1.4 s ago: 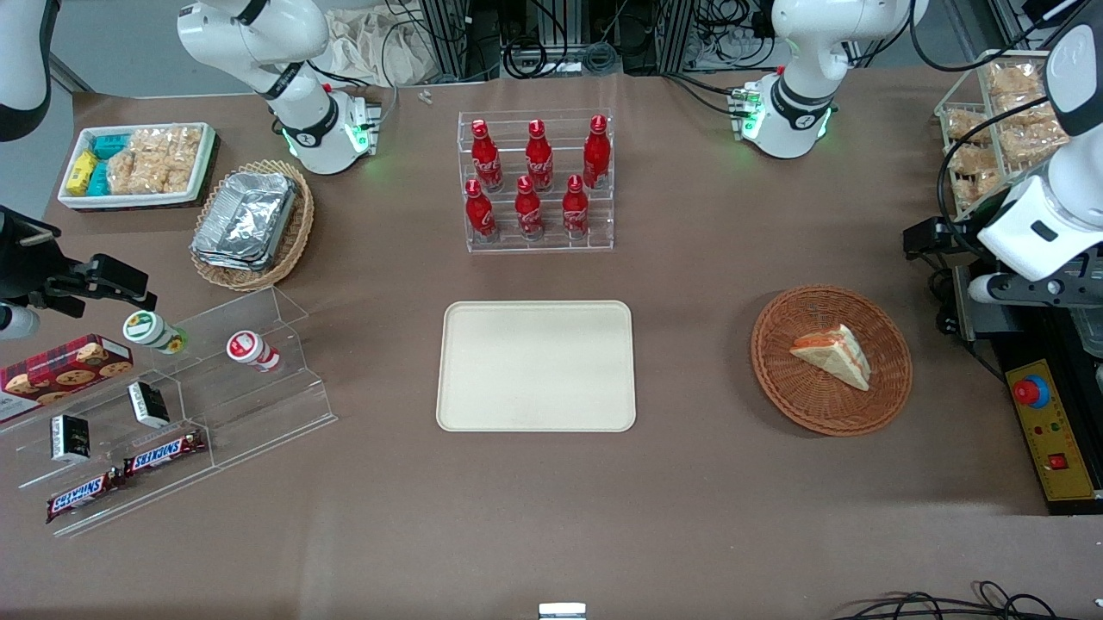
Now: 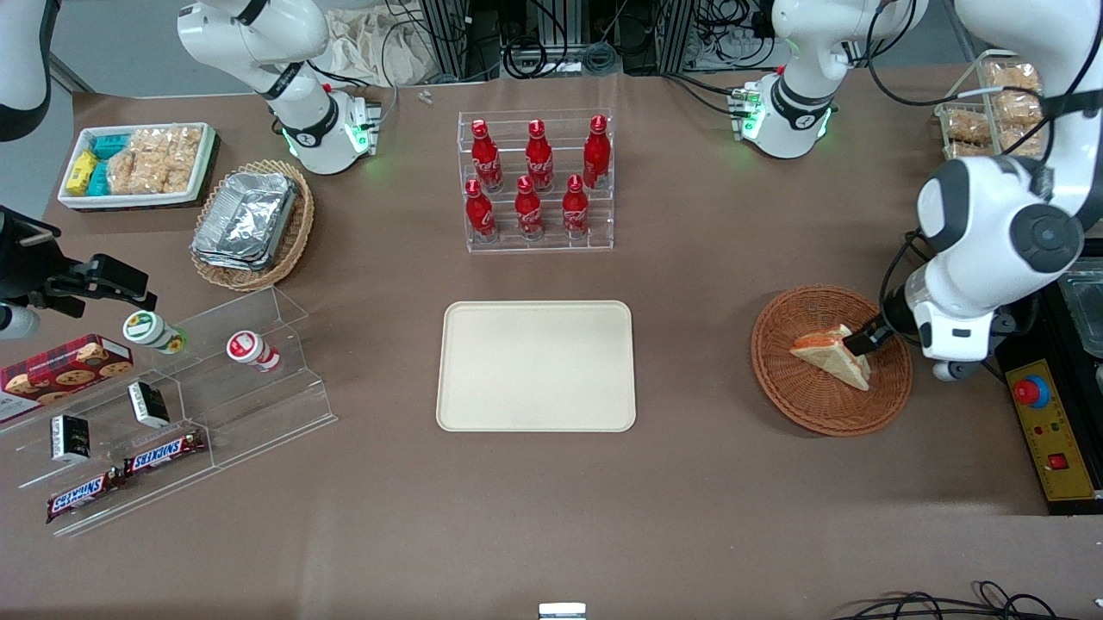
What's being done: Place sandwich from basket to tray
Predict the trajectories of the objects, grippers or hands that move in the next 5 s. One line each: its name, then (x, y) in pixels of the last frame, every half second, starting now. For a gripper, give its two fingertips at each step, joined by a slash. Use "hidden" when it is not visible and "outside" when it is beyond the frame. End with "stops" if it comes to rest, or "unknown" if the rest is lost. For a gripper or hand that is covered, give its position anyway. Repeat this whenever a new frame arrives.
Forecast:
wrapped triangular sandwich: (834, 355) (834, 355) (834, 355) (834, 355) (835, 358) (846, 347) hidden hidden hidden hidden (610, 360)
gripper: (856, 351)/(890, 318) (853, 367)/(880, 332) (843, 370)/(868, 333) (824, 376)/(844, 340) (828, 372)/(836, 356) (849, 354)/(856, 345) (775, 323)/(788, 319) (632, 331)/(643, 330) (611, 349)/(621, 348) (606, 353)/(617, 353) (589, 362)/(627, 363)

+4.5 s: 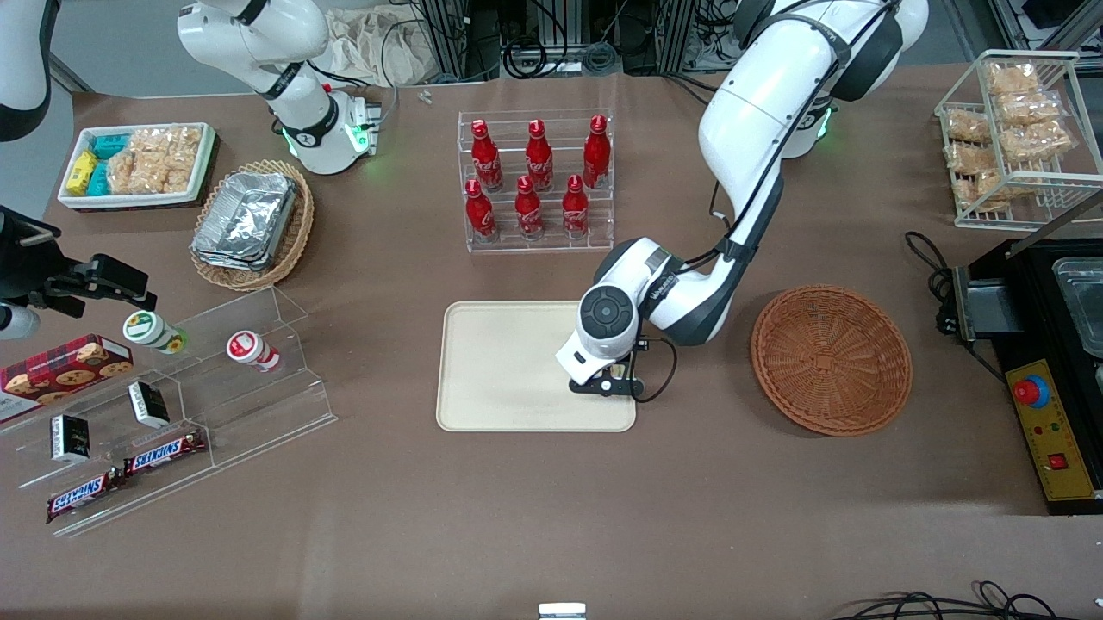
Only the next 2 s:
gripper: (605, 354)/(617, 354) (587, 364)/(628, 365) (674, 353)/(732, 350) (823, 306)/(889, 300) (914, 272)/(983, 268)

